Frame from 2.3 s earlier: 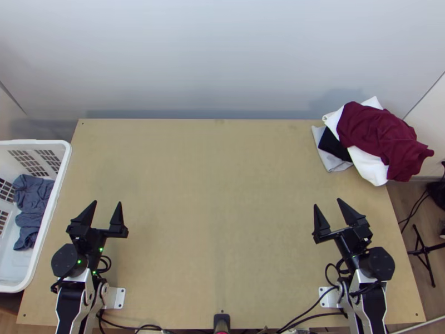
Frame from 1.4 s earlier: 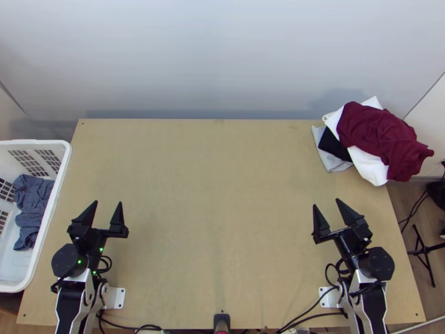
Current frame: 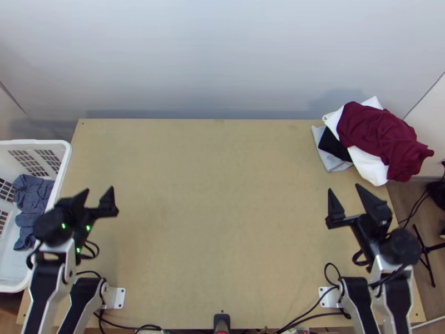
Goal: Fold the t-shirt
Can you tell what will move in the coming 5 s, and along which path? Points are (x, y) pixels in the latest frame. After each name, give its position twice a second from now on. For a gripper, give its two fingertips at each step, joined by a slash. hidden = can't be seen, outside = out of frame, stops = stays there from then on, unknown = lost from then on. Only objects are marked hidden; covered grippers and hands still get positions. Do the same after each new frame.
robot's left gripper: (90, 190)/(115, 188) (86, 155)/(112, 151) (92, 136)/(118, 134) (99, 128)/(124, 126) (75, 143)/(100, 138) (28, 166)/(53, 158) (7, 185)/(29, 176) (10, 212)/(31, 202) (14, 230)/(34, 220) (23, 232)/(34, 227) (25, 227)/(25, 227)
robot's right gripper: (328, 188)/(357, 183) (329, 153)/(358, 151) (322, 115)/(349, 115) (296, 129)/(320, 126) (274, 136)/(296, 130) (252, 140)/(274, 132) (245, 147)/(268, 139) (243, 150)/(266, 143) (242, 153)/(265, 145) (242, 154)/(265, 147) (243, 156)/(266, 148)

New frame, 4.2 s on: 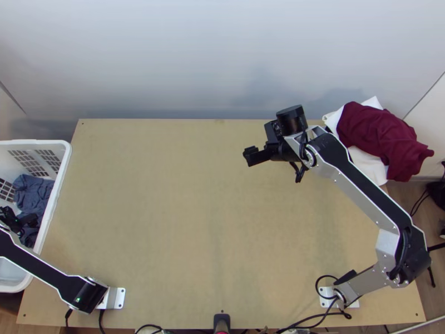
blue t-shirt: (32, 207) (29, 205) (27, 203) (24, 192) (22, 170) (19, 147) (26, 124) (76, 109) (163, 104) (252, 128) (283, 151)
robot's left gripper: (16, 234)/(35, 224) (31, 230)/(31, 230) (14, 220)/(14, 220) outside outside outside outside outside outside (301, 38)/(301, 38) (269, 39)/(269, 39)
robot's right gripper: (242, 153)/(265, 146) (242, 155)/(266, 147) (242, 157)/(265, 149) (238, 158)/(261, 148) (240, 154)/(263, 144) (246, 153)/(270, 143) (255, 156)/(279, 147) (265, 155)/(290, 148) (289, 147)/(312, 148) (320, 141)/(340, 149) (327, 144)/(346, 154)

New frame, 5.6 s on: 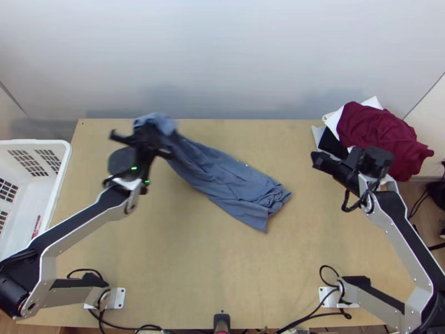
blue t-shirt: (214, 175) (182, 178) (175, 178) (174, 178) (174, 178) (173, 177) (173, 177) (176, 170) (180, 161) (185, 154) (196, 152)
robot's left gripper: (151, 116)/(151, 116) (97, 136)/(97, 136) (67, 148)/(91, 151) (58, 164)/(87, 166) (59, 182)/(89, 184) (65, 185)/(95, 187) (71, 190)/(100, 192) (77, 189)/(106, 191) (101, 184)/(127, 192) (107, 182)/(132, 190) (122, 185)/(144, 198)
robot's right gripper: (311, 151)/(330, 159) (295, 161)/(316, 166) (268, 192)/(287, 191) (244, 212)/(261, 205) (230, 223)/(248, 211) (223, 224)/(239, 212) (229, 210)/(232, 209) (237, 185)/(237, 185) (230, 133)/(231, 133) (230, 101)/(230, 101) (243, 88)/(243, 88)

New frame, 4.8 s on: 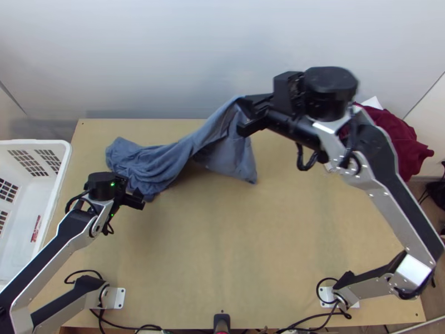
blue t-shirt: (188, 152) (209, 153) (209, 152) (210, 151) (228, 139) (193, 104) (185, 82) (202, 60) (215, 51) (211, 75) (212, 111)
robot's left gripper: (114, 179)/(138, 188) (141, 193)/(159, 210) (166, 198)/(177, 218) (168, 199)/(171, 206) (142, 155)/(142, 155) (42, 78)/(42, 78) (20, 21)/(20, 21) outside outside outside outside
robot's right gripper: (236, 95)/(236, 95) (248, 84)/(248, 84) (250, 82)/(250, 82) (255, 79)/(255, 79) (283, 62)/(283, 62) (326, 21)/(326, 21) outside outside outside outside outside

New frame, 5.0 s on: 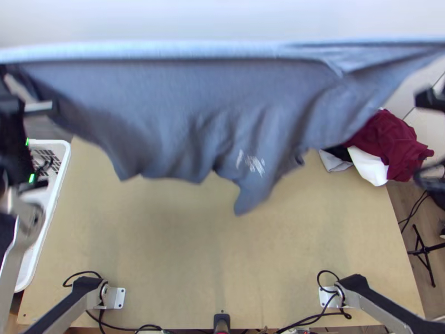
blue t-shirt: (212, 111) (212, 165) (219, 214) (221, 219) (226, 225) (225, 252) (213, 257) (196, 239) (205, 191) (212, 164) (210, 155)
robot's left gripper: outside outside outside outside outside outside outside (24, 161)/(24, 161) (74, 109)/(74, 109) (116, 81)/(116, 81) (123, 87)/(123, 87)
robot's right gripper: outside outside outside outside outside outside outside (385, 162)/(385, 162) (333, 106)/(333, 106) (316, 80)/(316, 80) (314, 77)/(314, 77)

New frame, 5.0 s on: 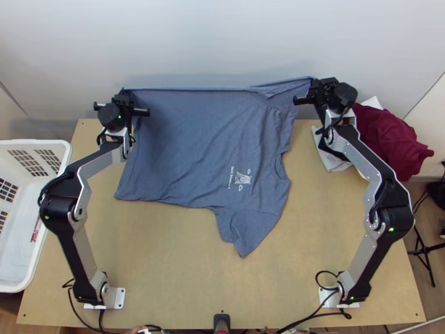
blue t-shirt: (210, 155) (210, 168) (210, 175) stops
robot's left gripper: (123, 87)/(123, 87) (132, 109)/(132, 109) (131, 127)/(131, 127) (133, 147)/(133, 147) (116, 127)/(135, 138) (100, 139)/(122, 151) (89, 181)/(110, 193) (97, 192)/(117, 199) (107, 193)/(127, 196) (122, 196)/(132, 198) (122, 188)/(122, 188)
robot's right gripper: (314, 77)/(314, 77) (294, 109)/(294, 109) (290, 151)/(290, 151) (285, 175)/(285, 175) (275, 172)/(296, 166) (267, 207)/(287, 201) (266, 230)/(285, 222) (262, 247)/(281, 238) (259, 249)/(277, 240) (259, 249)/(276, 240) (252, 256)/(269, 246)

